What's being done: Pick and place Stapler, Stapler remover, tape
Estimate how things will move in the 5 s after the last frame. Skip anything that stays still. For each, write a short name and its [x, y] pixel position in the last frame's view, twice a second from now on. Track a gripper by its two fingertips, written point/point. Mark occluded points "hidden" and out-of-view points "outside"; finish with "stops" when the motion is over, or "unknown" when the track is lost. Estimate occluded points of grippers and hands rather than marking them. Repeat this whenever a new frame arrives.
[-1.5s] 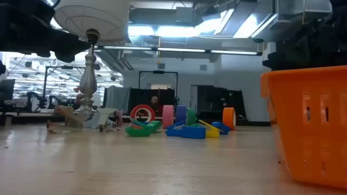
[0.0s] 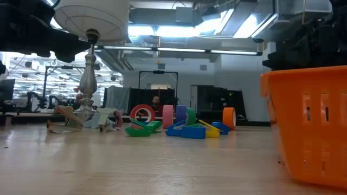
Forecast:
orange tape roll: [229, 119] [229, 119] [229, 119] [229, 119] [229, 119] [229, 119] [229, 119] [229, 119] [229, 119] [229, 119] [231, 111]
robot's right gripper: [267, 50]/[261, 57] [267, 50]/[261, 57] [267, 45]/[262, 52] outside/[274, 8] [298, 13]/[283, 26] outside/[250, 8] [197, 3]/[192, 17] [212, 60]/[201, 58] [225, 89]/[212, 84] [233, 100]/[220, 97] [235, 109]/[220, 107]

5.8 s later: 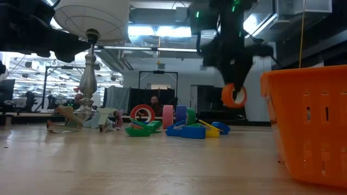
orange tape roll: [234, 95] [265, 47] [328, 34] hidden hidden hidden hidden hidden hidden hidden hidden
robot's right gripper: [236, 83]/[230, 83] [267, 32]/[261, 38] [344, 4]/[338, 13] outside outside outside outside outside outside outside [341, 55]/[324, 66]

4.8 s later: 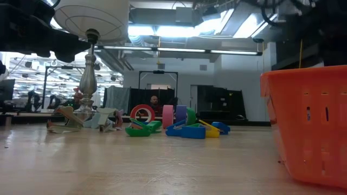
green tape roll: [188, 118] [188, 118] [188, 118] [188, 118] [188, 118] [188, 118] [188, 118] [188, 118] [188, 118] [191, 115] [189, 74]
robot's right gripper: outside [278, 57]/[261, 64] [224, 67]/[214, 63] [189, 56]/[189, 53] [182, 77]/[187, 76] [184, 82]/[192, 83] [181, 93]/[190, 94] [179, 104]/[188, 105] [182, 107]/[188, 107] [185, 105]/[189, 105] [188, 64]/[191, 65]

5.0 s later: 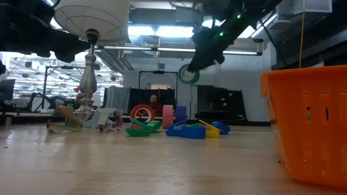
green tape roll: [189, 74] [223, 71] [258, 68] [312, 62] hidden hidden hidden hidden hidden hidden hidden
robot's right gripper: [188, 64]/[191, 65] [206, 54]/[207, 56] [243, 51]/[243, 56] [315, 42]/[310, 52] outside outside outside outside outside [274, 58]/[261, 63] [239, 61]/[228, 65]

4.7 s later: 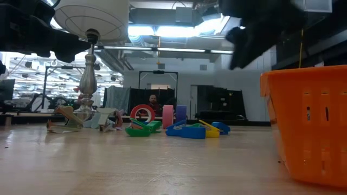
robot's right gripper: [237, 61]/[228, 62] [249, 55]/[242, 60] outside outside outside [346, 66]/[345, 67] [241, 65]/[240, 66] [199, 71]/[192, 71] [183, 78]/[179, 76] [188, 77]/[187, 79] [193, 75]/[185, 71]

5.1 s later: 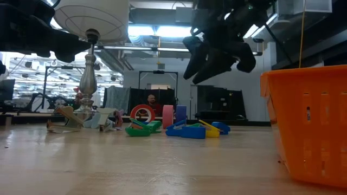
purple tape roll: [181, 117] [180, 117] [178, 117] [178, 117] [179, 109] [191, 79] [216, 43] [278, 44] [326, 54] hidden hidden
robot's right gripper: [193, 75]/[184, 71] [193, 92]/[182, 85] [183, 100]/[173, 93] [180, 107]/[171, 101] [181, 103]/[176, 100] [192, 71]/[190, 71] [220, 32]/[222, 35] [281, 30]/[283, 36] [345, 40]/outside outside outside

